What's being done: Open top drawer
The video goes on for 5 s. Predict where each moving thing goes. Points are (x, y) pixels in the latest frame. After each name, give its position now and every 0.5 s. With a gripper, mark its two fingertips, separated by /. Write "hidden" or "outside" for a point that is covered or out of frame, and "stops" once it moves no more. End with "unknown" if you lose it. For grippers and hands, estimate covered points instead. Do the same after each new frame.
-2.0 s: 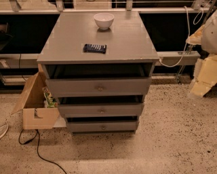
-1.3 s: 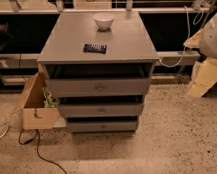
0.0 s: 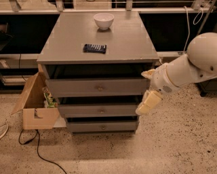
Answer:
robot gripper: (141, 74)/(138, 114) (139, 73)/(136, 113) (132, 74)/(132, 110) (124, 72)/(126, 104) (121, 70)/(122, 100) (121, 73)/(122, 97) (122, 76)/(121, 94) (122, 82)/(122, 90) (122, 84)/(122, 90) (122, 82)/(122, 91) (122, 80)/(122, 93)

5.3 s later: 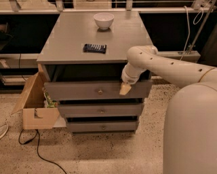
gray top drawer: (99, 83) (99, 83) (99, 83) (99, 84) (99, 86) (99, 86) (99, 86) (99, 86) (99, 86) (99, 87) (99, 90)
robot gripper: (122, 79)/(122, 94) (123, 79)/(123, 97) (124, 79)/(124, 99) (125, 82)/(125, 100) (126, 89)/(126, 95) (126, 90)/(126, 96) (126, 90)/(125, 96) (125, 81)/(126, 102) (123, 74)/(126, 107) (124, 82)/(125, 108) (125, 92)/(125, 107)

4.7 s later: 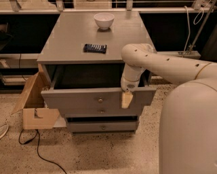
gray top drawer: (99, 87) (99, 91) (99, 92) (99, 92) (99, 92) (99, 93) (99, 93) (99, 93) (99, 93) (99, 95) (99, 98)
robot gripper: (124, 85)/(124, 108) (125, 96)/(126, 107) (126, 99)/(126, 105) (127, 100)/(127, 106) (127, 100)/(127, 106) (128, 97)/(128, 111) (129, 93)/(129, 116) (131, 90)/(130, 123) (132, 92)/(131, 125) (133, 102)/(132, 120) (134, 111)/(134, 118)

